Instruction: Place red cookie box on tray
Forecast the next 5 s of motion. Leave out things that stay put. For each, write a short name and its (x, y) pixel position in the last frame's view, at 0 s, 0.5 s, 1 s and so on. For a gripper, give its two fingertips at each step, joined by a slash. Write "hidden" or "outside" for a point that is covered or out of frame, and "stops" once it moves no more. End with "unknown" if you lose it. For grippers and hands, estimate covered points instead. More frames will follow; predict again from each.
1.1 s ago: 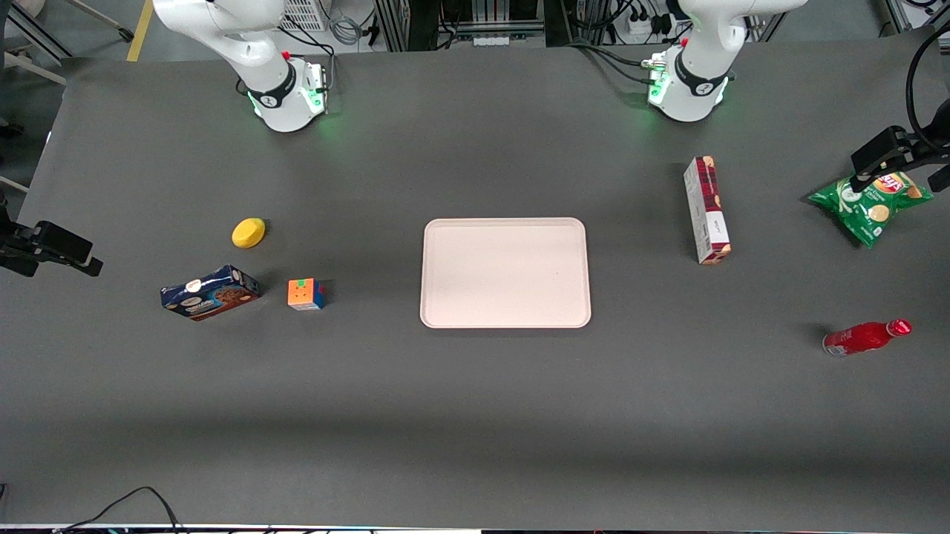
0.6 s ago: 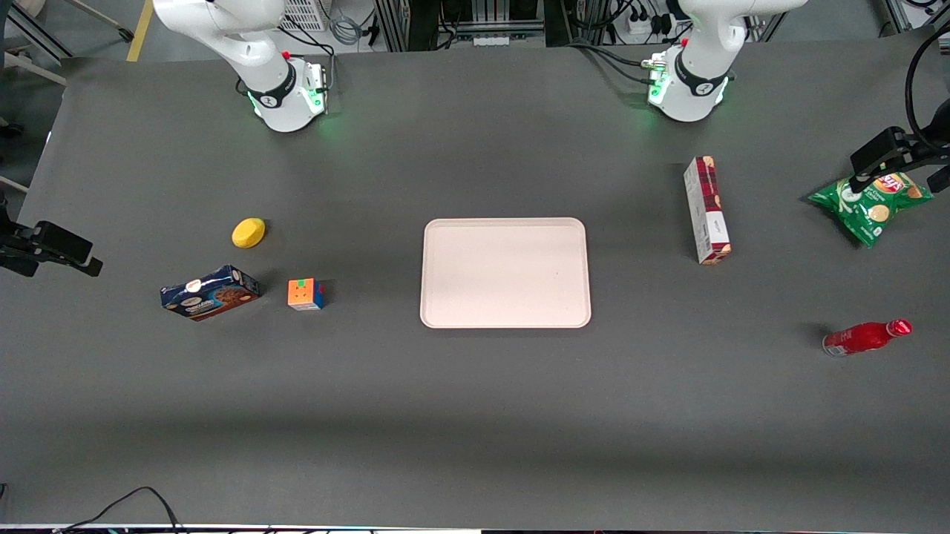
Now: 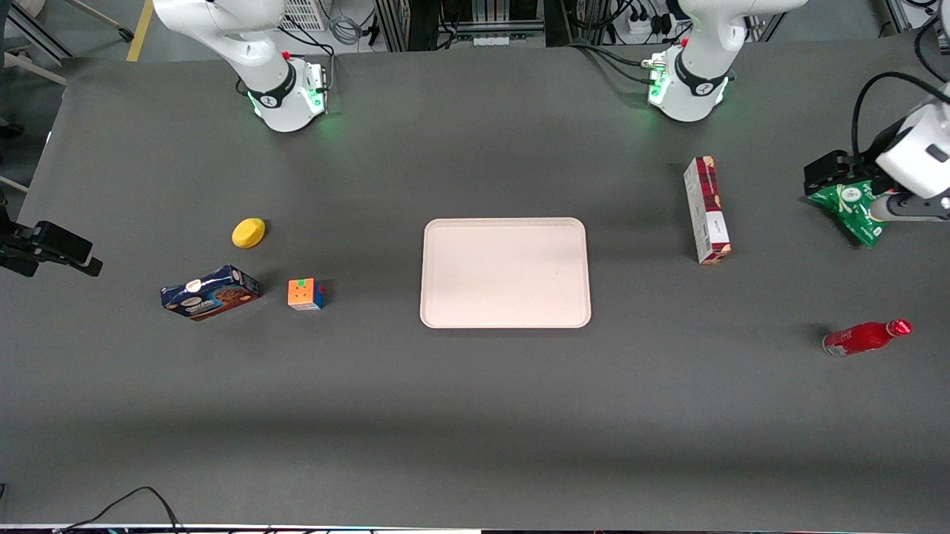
red cookie box: (707, 209) (707, 209) (707, 209) (707, 209) (707, 209) (707, 209) (709, 209) (711, 207) (704, 203) (677, 205) (588, 220)
gripper: (808, 190)/(870, 189) (769, 176)/(822, 175) (724, 186)/(771, 184) (704, 203)/(746, 201) (683, 221)/(721, 221) (684, 217)/(722, 217) (697, 217)/(726, 216) (706, 212)/(715, 211) (702, 209)/(711, 208) (679, 208)/(691, 207) (571, 229)/(583, 228)

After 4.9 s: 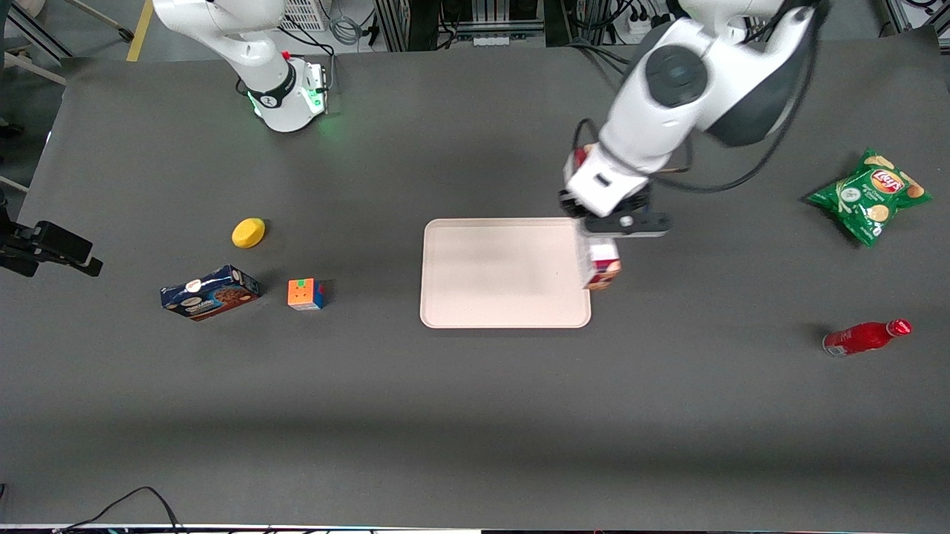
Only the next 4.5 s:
red cookie box: (594, 217) (557, 242) (560, 257) (567, 268) stops
gripper: (583, 224)/(594, 224) (548, 244)/(558, 244) (551, 257)/(561, 257) (561, 273)/(570, 273) (557, 276)/(572, 276) (545, 279)/(585, 278) (575, 295)/(623, 290) (681, 288)/(738, 282) (788, 221)/(852, 214) (844, 200)/(913, 195)

